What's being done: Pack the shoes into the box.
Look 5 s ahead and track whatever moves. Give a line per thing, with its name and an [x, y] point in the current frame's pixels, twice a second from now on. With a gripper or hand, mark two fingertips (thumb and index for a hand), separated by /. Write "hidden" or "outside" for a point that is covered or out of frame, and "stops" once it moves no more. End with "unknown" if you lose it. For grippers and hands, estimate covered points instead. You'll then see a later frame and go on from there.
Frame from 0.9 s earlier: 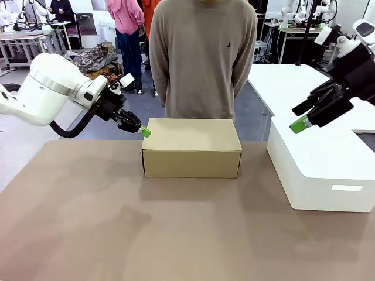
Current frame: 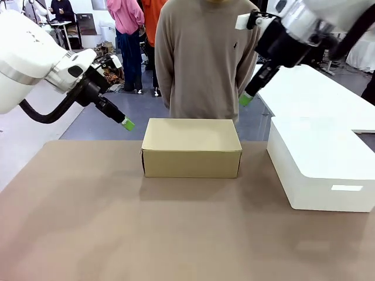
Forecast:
robot's left gripper: [133, 127]/[128, 122] [135, 131]/[124, 120] [137, 132]/[126, 119] [139, 124]/[125, 114] [127, 119]/[112, 107] [118, 110]/[104, 97] stops
robot's right gripper: [247, 97]/[241, 103] [223, 94]/[223, 94] [221, 94]/[221, 94] [219, 95]/[219, 95] [205, 100]/[204, 100] [197, 110]/[196, 110] [196, 116]/[196, 116] [197, 124]/[197, 124] [194, 121]/[194, 121] [194, 113]/[194, 113] [207, 112]/[206, 113]

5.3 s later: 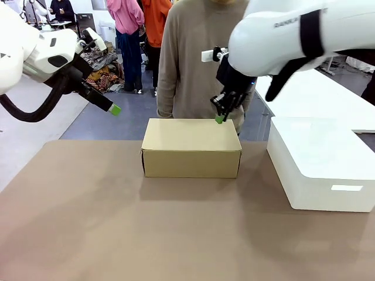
brown cardboard shoe box: [191, 148] [191, 148] [191, 148] [191, 147] [206, 120] [253, 96] [291, 91] [304, 96] stops
hand on the left: outside [175, 114]/[166, 123] [144, 119]/[141, 135] [143, 128]/[140, 146] [159, 101]/[156, 125] [222, 85]/[225, 108] [272, 89]/[280, 108] outside outside outside [176, 143]/[172, 150]
hand on the right: outside outside [246, 126]/[246, 140] [234, 128]/[242, 144] [238, 98]/[250, 112] [252, 73]/[266, 79] outside outside outside outside [245, 134]/[241, 133]
robot's right gripper: [222, 119]/[218, 121] [257, 130]/[241, 138] [279, 134]/[254, 146] [282, 136]/[257, 147] stops

